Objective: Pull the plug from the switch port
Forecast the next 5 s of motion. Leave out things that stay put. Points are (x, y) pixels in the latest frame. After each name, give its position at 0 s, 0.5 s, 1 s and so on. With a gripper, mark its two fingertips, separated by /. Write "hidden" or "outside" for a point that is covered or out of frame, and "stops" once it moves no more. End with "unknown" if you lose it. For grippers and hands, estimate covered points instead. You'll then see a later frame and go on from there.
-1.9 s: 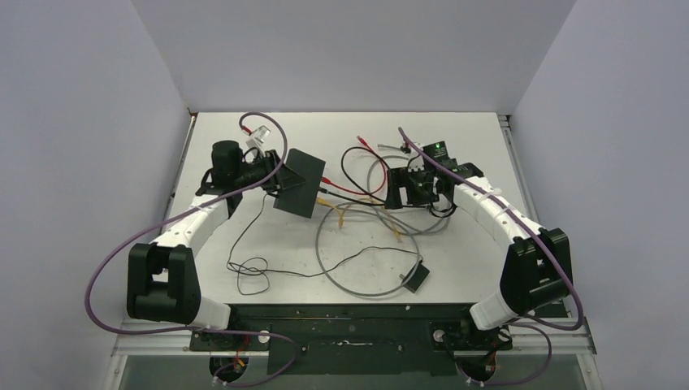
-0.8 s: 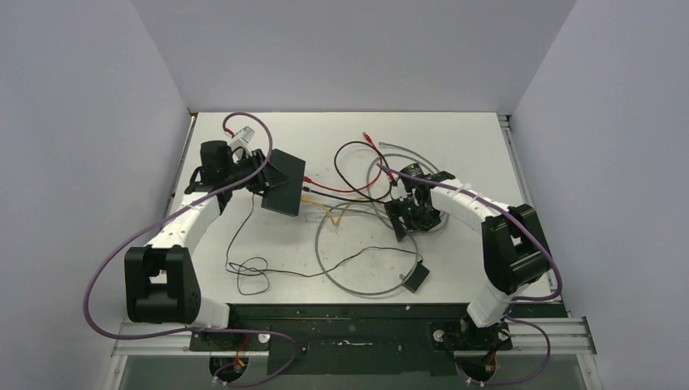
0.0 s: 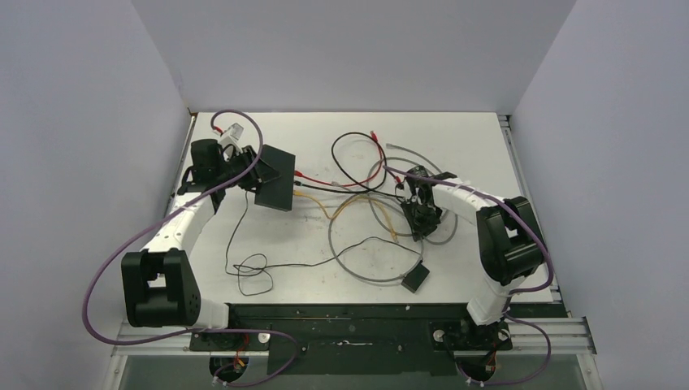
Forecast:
black network switch: (274, 178) (272, 177) (270, 178) (270, 178) (270, 178) (270, 177) (267, 174) (260, 164) (250, 153) stops
long grey ethernet cable: (393, 215) (402, 210) (408, 203) (411, 189) (413, 177) (418, 167) (428, 149) (436, 128) (427, 138) (398, 177) (392, 178)
red ethernet cable: (347, 167) (346, 167) (348, 169) (345, 168) (342, 167) (340, 166) (337, 164) (328, 155) (312, 144) stops
black ethernet cable: (353, 170) (351, 168) (344, 166) (343, 163) (344, 157) (350, 145) (350, 136) (329, 141) (299, 144) stops
yellow ethernet cable: (349, 209) (343, 205) (342, 204) (342, 201) (342, 196) (348, 186) (352, 166) (347, 148) (323, 168) (312, 169) (311, 172)
thin black power cord: (299, 251) (300, 245) (305, 238) stops
robot's left gripper: (275, 175)/(280, 173) (272, 175)/(277, 173) (271, 175)/(276, 173) (271, 175)/(275, 173) (271, 175)/(275, 173) (270, 175)/(275, 173) (268, 173)/(273, 171) (257, 163)/(262, 160) (244, 151)/(249, 147) (247, 152)/(252, 148) (249, 155)/(254, 152)
robot's right gripper: (417, 239)/(422, 237) (433, 234)/(437, 233) (436, 221)/(440, 221) (439, 183)/(443, 184) (444, 145)/(448, 147) (465, 117)/(469, 119) (487, 94)/(492, 95) (509, 64)/(514, 65) (505, 86)/(509, 87) (452, 159)/(462, 161) (423, 150)/(456, 149)

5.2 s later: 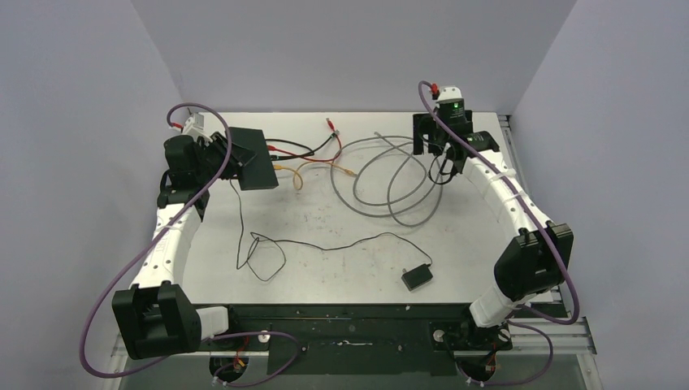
black network switch: (254, 158) (255, 160) (255, 162) (255, 162) (255, 163) (254, 160) (253, 162) (261, 169) (276, 179) (283, 178) (289, 174)
long grey ethernet cable: (390, 179) (389, 179) (390, 179) (394, 178) (397, 178) (439, 178) (468, 179) stops
red ethernet cable: (314, 148) (315, 148) (317, 149) (318, 150) (320, 152) (323, 151) (310, 144) (308, 145) (319, 153) (330, 157) (344, 160)
black ethernet cable: (303, 147) (303, 148) (303, 149) (304, 149) (305, 149) (305, 149) (299, 152) (303, 158) (316, 165) (326, 169) (338, 174)
yellow ethernet cable: (310, 173) (307, 175) (307, 175) (308, 174) (309, 173) (310, 174) (307, 178) (313, 184) (323, 193) (329, 197) (339, 197)
robot's left gripper: (250, 156)/(254, 152) (250, 156)/(255, 152) (252, 162)/(256, 158) (252, 160)/(256, 157) (251, 160)/(256, 156) (250, 157)/(255, 153) (248, 154)/(253, 150) (260, 171)/(264, 167) (275, 176)/(279, 173) (283, 175)/(288, 173) (294, 169)/(297, 168)
robot's right gripper: (420, 145)/(453, 142) (366, 155)/(394, 145) (346, 210)/(367, 195) (352, 214)/(364, 204) (360, 209)/(364, 206) (400, 194)/(403, 193) (417, 178)/(420, 177) (420, 157)/(427, 157) (413, 135)/(438, 135) (392, 141)/(418, 140) (359, 148)/(376, 143)

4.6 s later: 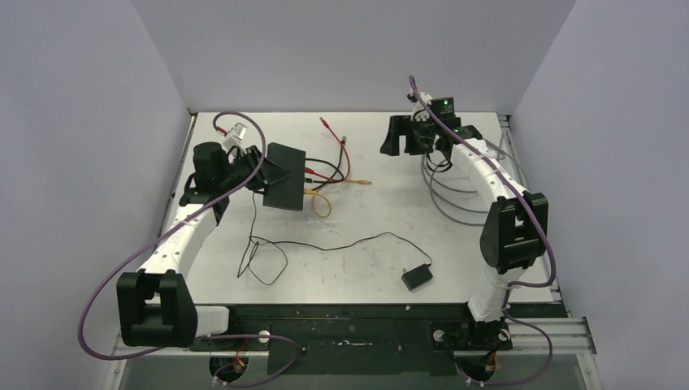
black network switch: (284, 177) (291, 174) (298, 170) stops
red ethernet cable: (333, 157) (348, 161) (363, 165) (370, 169) (370, 170) (370, 170) (370, 172) (370, 174) stops
black ethernet cable: (328, 170) (342, 176) (355, 181) (361, 183) stops
yellow ethernet cable: (331, 197) (342, 198) (354, 198) (360, 198) stops
robot's left gripper: (285, 174)/(289, 172) (296, 168)/(299, 167) (302, 163)/(303, 164) stops
robot's right gripper: (382, 150)/(406, 148) (355, 143)/(370, 137) (340, 150)/(346, 143) (332, 159)/(336, 153) (328, 162)/(329, 160) (328, 161)/(329, 160) (328, 161)/(329, 160) (329, 161)/(329, 161) (329, 164)/(330, 163) (331, 164)/(331, 163) (337, 167)/(338, 165)

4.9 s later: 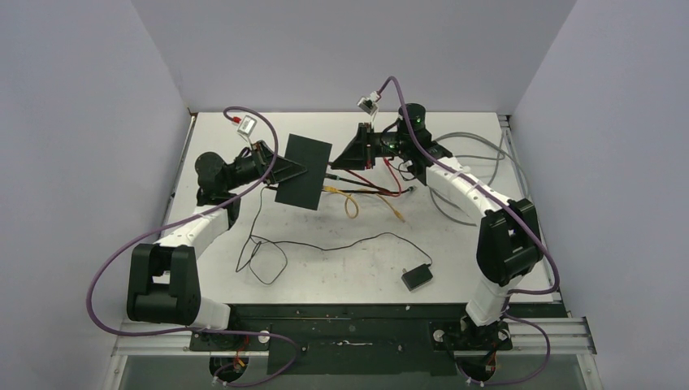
black network switch: (304, 171) (298, 165) (303, 171) (309, 178) (316, 184) (322, 188) (325, 190) (325, 190) (331, 192) (335, 193) (343, 191)
red ethernet cable: (370, 177) (390, 181) (384, 174) (381, 170) (378, 164) (376, 162) (382, 161) (385, 161) (381, 164) (379, 167) (376, 165)
black ethernet cable: (365, 187) (360, 185) (365, 188) (370, 190) (375, 193) (379, 196) (382, 199) (382, 201) (385, 204) (387, 203) (390, 201)
yellow ethernet cable: (361, 201) (359, 196) (360, 201) (365, 209) (370, 214) (376, 219) (378, 222) (378, 221) (382, 224) (387, 225) (391, 223)
robot's left gripper: (306, 166)/(306, 166) (300, 160)/(301, 160) (304, 166)/(305, 166) (313, 175)/(314, 175) (319, 180)/(320, 180) (326, 184)/(328, 184) (328, 185)/(330, 185) (328, 185)/(329, 185) (334, 189)/(336, 190) (337, 188)/(340, 188) (346, 186)/(348, 187)
robot's right gripper: (333, 166)/(333, 165) (344, 170)/(345, 169) (341, 152)/(342, 151) (340, 132)/(341, 131) (342, 109)/(342, 108) (348, 89)/(348, 88) (362, 79)/(362, 79) (370, 76)/(371, 77) (355, 83)/(356, 84) (351, 88)/(351, 90) (352, 86)/(352, 89)

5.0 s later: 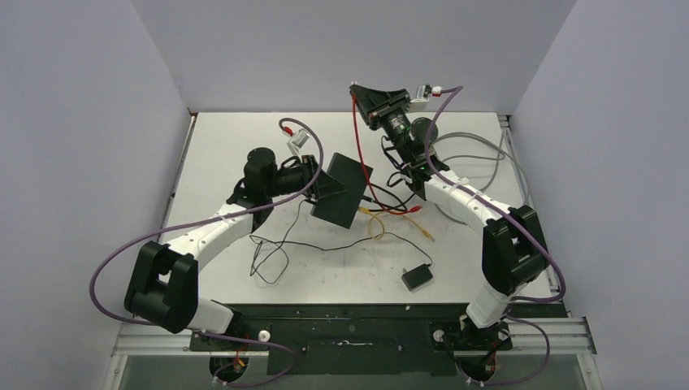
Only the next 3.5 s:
black network switch: (342, 191) (349, 197) (347, 203) (346, 209) (347, 215) (352, 218) (350, 220) (349, 223)
red ethernet cable: (376, 166) (375, 159) (392, 141) (413, 123) (424, 119) (414, 130) (431, 118) (447, 108)
black ethernet cable: (390, 200) (393, 206) (395, 203) (398, 200) (400, 200) (404, 214) stops
yellow ethernet cable: (391, 223) (397, 228) (397, 231) (397, 233) (400, 234) (406, 237) stops
robot's left gripper: (344, 186)/(347, 187) (352, 193)/(355, 194) (351, 197)/(354, 198) (348, 207)/(350, 208) (348, 212)/(350, 214) (354, 215)/(355, 218) (366, 221)/(367, 225) (346, 216)/(349, 219)
robot's right gripper: (352, 87)/(352, 89) (354, 72)/(354, 75) (393, 44)/(391, 46) (436, 16)/(435, 18) (455, 12)/(454, 13) (431, 19)/(430, 21) (403, 27)/(402, 29) (440, 25)/(441, 27)

